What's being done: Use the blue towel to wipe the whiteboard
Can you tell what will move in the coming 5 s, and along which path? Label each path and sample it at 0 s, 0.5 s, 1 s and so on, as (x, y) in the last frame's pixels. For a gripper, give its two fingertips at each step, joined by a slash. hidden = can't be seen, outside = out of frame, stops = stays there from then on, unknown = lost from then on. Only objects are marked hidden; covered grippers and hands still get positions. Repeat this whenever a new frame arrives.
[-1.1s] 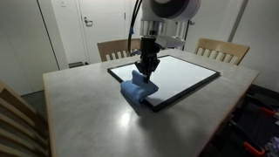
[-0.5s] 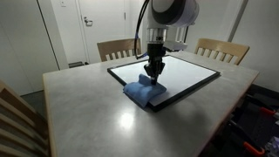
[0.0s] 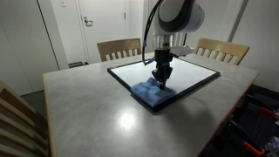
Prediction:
blue towel: (153, 92) (157, 90) (160, 87) (164, 85) (168, 82) (174, 80) (180, 78) (188, 76) (193, 74) (196, 72) (199, 70)
gripper: (162, 88)/(161, 88) (166, 87)/(166, 87) (170, 83)/(169, 84) (172, 82)/(172, 82) (175, 80)/(175, 80) (180, 78)/(180, 78) (187, 76)/(187, 76) (194, 74)/(194, 74) (199, 73)/(199, 73) (201, 70)/(201, 71) (202, 69)/(202, 69)

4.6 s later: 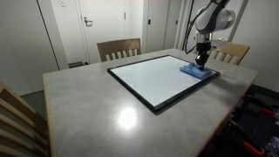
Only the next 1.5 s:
blue towel: (196, 71) (199, 70) (202, 69) (203, 69)
gripper: (201, 70)/(201, 70) (203, 68)/(203, 68) (208, 67)/(208, 67) (206, 61)/(203, 65)

